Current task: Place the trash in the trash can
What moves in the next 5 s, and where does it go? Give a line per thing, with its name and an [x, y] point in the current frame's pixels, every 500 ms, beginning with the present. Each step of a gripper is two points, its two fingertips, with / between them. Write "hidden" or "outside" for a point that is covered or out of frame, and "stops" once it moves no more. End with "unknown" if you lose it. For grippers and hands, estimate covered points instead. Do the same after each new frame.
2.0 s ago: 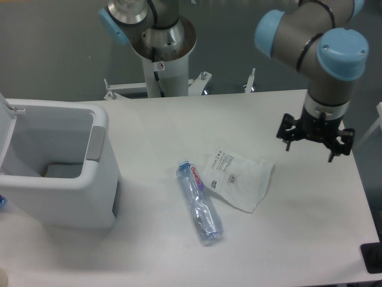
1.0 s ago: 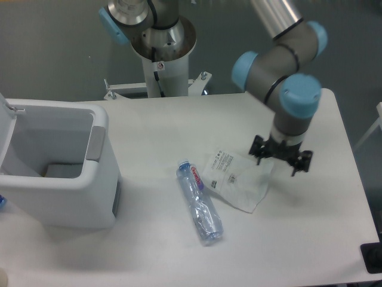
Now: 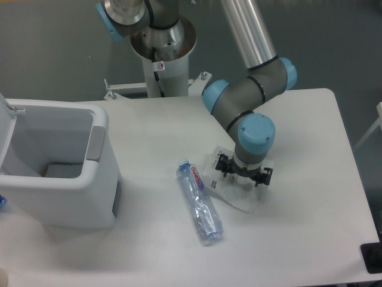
white plastic bag: [239, 180] [239, 183] [241, 186] [243, 189] [248, 189] [254, 187] [226, 177] [154, 155] [100, 157] [46, 159] [63, 172]
gripper: [256, 184]/[227, 174] [236, 184]/[233, 183] [235, 185]/[235, 185] [240, 187]/[240, 187] [244, 186]/[244, 186] [257, 185]/[257, 185] [243, 171]/[243, 171] [161, 147]/[161, 147] [65, 135]/[65, 135] [43, 138]/[35, 133] [86, 142]/[39, 118]

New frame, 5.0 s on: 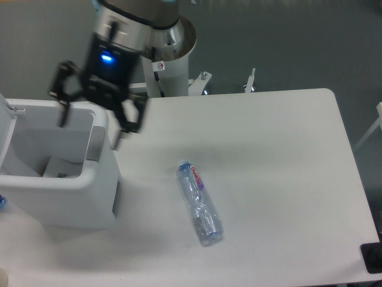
clear plastic bottle: [200, 203] [200, 203] [200, 203] [200, 202] [200, 201] [199, 201] [196, 201] [197, 198] [198, 200] [198, 201] [163, 184]
gripper: [86, 142]/[39, 118] [209, 181]/[165, 173] [230, 195]/[193, 194] [230, 205]/[197, 207] [230, 216]/[198, 221] [230, 217]/[199, 222] [229, 217]/[198, 223] [226, 219]/[195, 224] [216, 222]/[197, 226] [220, 219]/[198, 222] [211, 221]/[179, 219]

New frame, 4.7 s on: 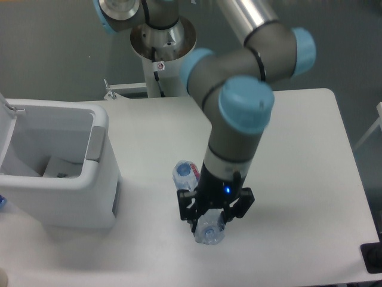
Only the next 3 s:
clear plastic bottle: [199, 202] [134, 169] [69, 136] [50, 149] [65, 157] [70, 158] [70, 156]
gripper: [219, 226]/[193, 227] [173, 188]/[137, 179] [89, 156]/[49, 137] [33, 167]/outside [44, 150]/outside [120, 162]/[68, 138] [254, 182]/[207, 175]

